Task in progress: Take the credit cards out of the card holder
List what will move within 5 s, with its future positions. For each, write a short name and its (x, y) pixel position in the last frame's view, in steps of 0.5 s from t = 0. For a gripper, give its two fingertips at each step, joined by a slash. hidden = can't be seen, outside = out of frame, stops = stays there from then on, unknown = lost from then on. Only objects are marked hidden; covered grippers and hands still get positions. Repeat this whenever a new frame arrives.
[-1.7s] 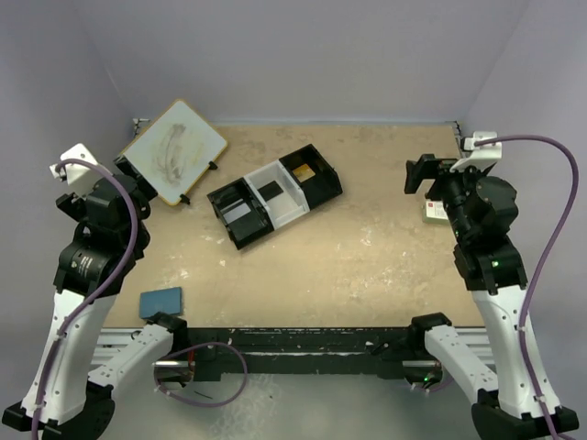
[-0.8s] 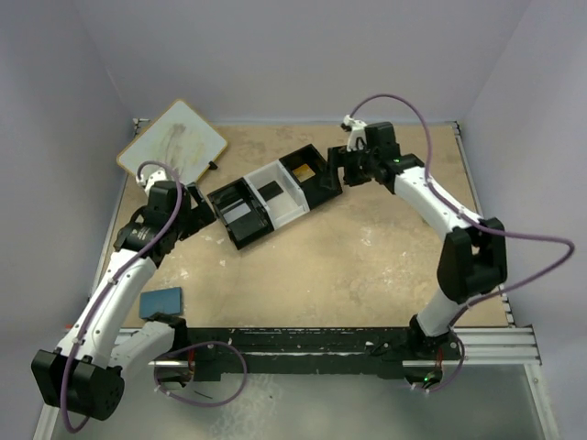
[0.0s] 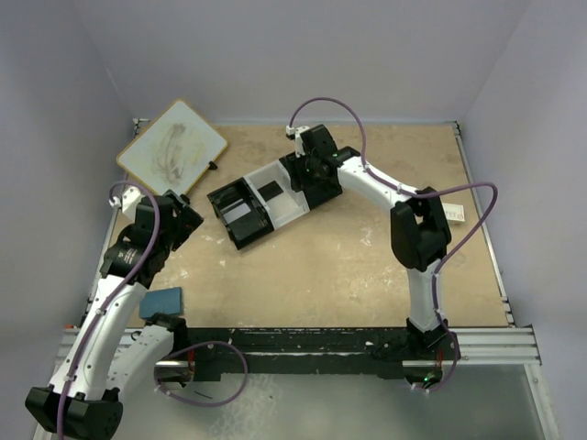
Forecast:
black and white three-compartment tray: (275, 195) (275, 195) (278, 196) (286, 200) (305, 211) stops
robot's left gripper: (173, 238)/(195, 214) (171, 240)/(193, 215) (168, 242)/(190, 218) (167, 243)/(189, 218) (159, 250)/(180, 223) (149, 248)/(170, 220) (127, 229)/(145, 195) (101, 232)/(119, 197) (119, 231)/(141, 198) (123, 231)/(145, 199) (131, 237)/(155, 207)
robot's right gripper: (292, 185)/(307, 179) (292, 184)/(302, 180) (295, 185)/(301, 183) (308, 193)/(313, 192) (323, 205)/(332, 205) (287, 189)/(301, 183) (217, 260)/(219, 240) (174, 297)/(169, 277) (176, 316)/(163, 295) (170, 310)/(166, 302) (206, 299)/(206, 298)

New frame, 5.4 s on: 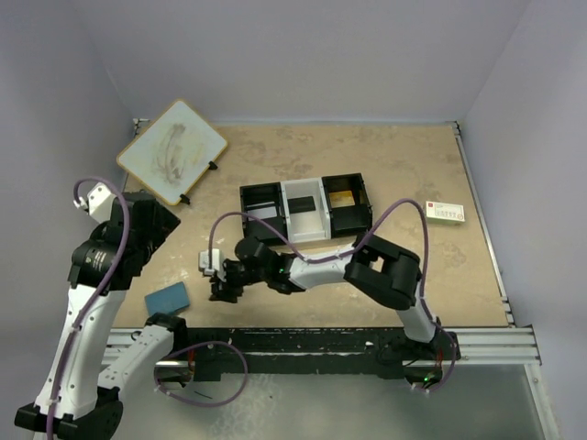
blue card holder: (167, 300) (167, 300) (196, 298) (256, 296) (282, 301) (282, 301) (282, 301) (282, 301) (282, 301) (280, 306) hidden
robot's left gripper: (142, 246)/(167, 218) (127, 243)/(151, 212) (127, 243)/(152, 213) (175, 256)/(198, 232) (208, 260)/(227, 241) (238, 253)/(250, 245) (249, 232)/(259, 226) (251, 228)/(265, 219) (215, 226)/(235, 212) (206, 261)/(225, 245) (206, 263)/(225, 247)
robot's right gripper: (208, 300)/(209, 284) (168, 310)/(155, 280) (192, 309)/(188, 291) (266, 311)/(279, 285) (296, 259)/(321, 256) (322, 246)/(349, 249) (324, 255)/(352, 255) (312, 258)/(336, 257) (273, 281)/(291, 270) (262, 322)/(282, 301) (266, 317)/(282, 302)

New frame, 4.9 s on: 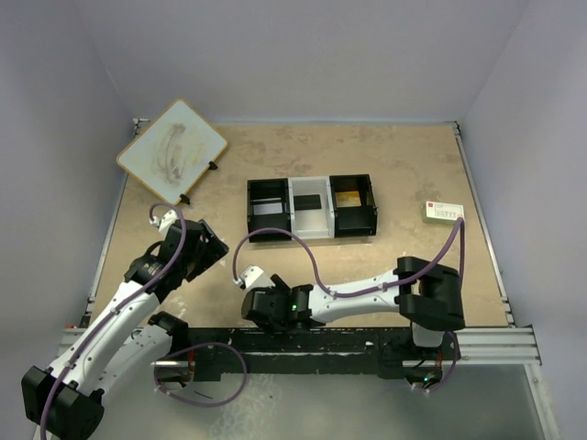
blue card holder: hidden (291, 297) (299, 286) (300, 293) stops
robot's left gripper: (206, 263)/(225, 247) (207, 263)/(226, 247) (217, 258)/(235, 243) (241, 257)/(259, 246) (262, 273)/(279, 265) (277, 284)/(287, 279) (280, 285)/(287, 282) (282, 290)/(289, 287) stops
robot's right gripper: (265, 319)/(282, 302) (280, 298)/(285, 295) (297, 279)/(298, 278) (318, 275)/(329, 275) (305, 280)/(312, 277) (294, 295)/(301, 292) (295, 291)/(302, 288) (299, 289)/(302, 289) (307, 289)/(308, 289) (317, 282)/(320, 282) (317, 287)/(322, 286)

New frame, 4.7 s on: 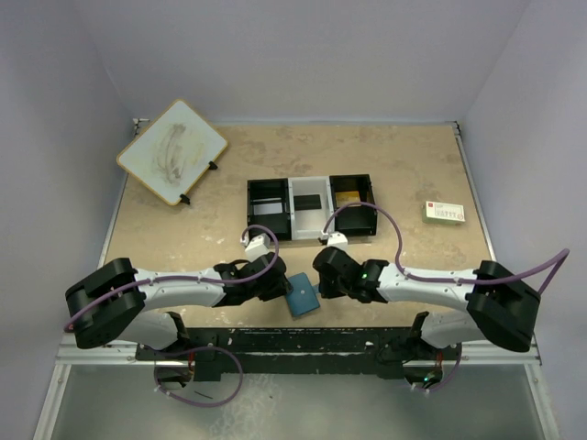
blue card holder: (302, 294) (301, 294) (300, 293) (291, 288) (286, 289) (290, 291) (294, 291) stops
robot's left gripper: (285, 288)/(291, 286) (284, 288)/(290, 286) (276, 286)/(288, 283) (265, 277)/(280, 270) (258, 279)/(274, 270) (268, 280)/(283, 273) (279, 277)/(293, 272) (276, 281)/(291, 276) (298, 279)/(311, 275) (305, 290)/(317, 287) (306, 293)/(316, 291)
robot's right gripper: (319, 288)/(323, 287) (315, 286)/(319, 285) (314, 280)/(314, 280) (302, 276)/(302, 276) (298, 274)/(298, 274) (323, 288)/(323, 288) (326, 291)/(326, 291) (326, 294)/(326, 294) (325, 294)/(325, 295) (323, 287)/(329, 290) (315, 279)/(318, 279)

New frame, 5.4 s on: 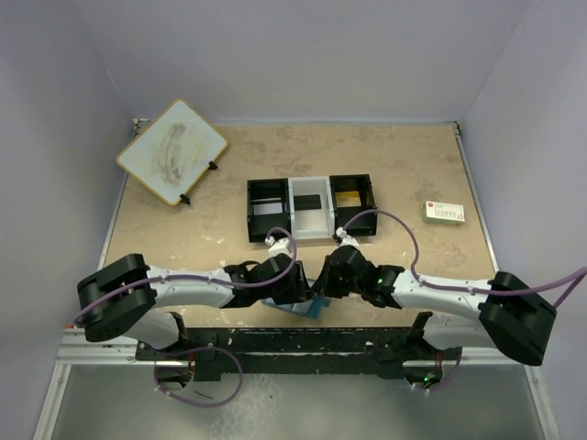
robot's left gripper: (304, 297)/(314, 295) (281, 282)/(296, 280) (274, 286)/(289, 284) (276, 285)/(289, 284) (277, 287)/(288, 287) (278, 282)/(293, 281) (279, 287)/(292, 286) (278, 287)/(291, 286) (282, 289)/(294, 289) (291, 291)/(303, 290) (299, 292)/(311, 292)

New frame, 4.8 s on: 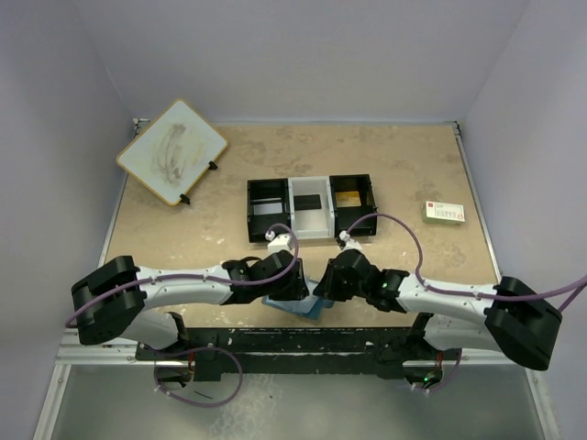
robot's left gripper: (296, 292)/(308, 292) (301, 295)/(314, 294) (306, 297)/(319, 297) (309, 301)/(322, 302) (283, 286)/(299, 286) (274, 287)/(290, 287) (277, 290)/(291, 290) (288, 293)/(301, 293) (281, 290)/(296, 290) (300, 294)/(314, 295) (306, 296)/(321, 297)
robot's right gripper: (313, 291)/(315, 292) (318, 278)/(323, 279) (317, 272)/(321, 273) (311, 283)/(314, 283) (318, 294)/(320, 294) stops

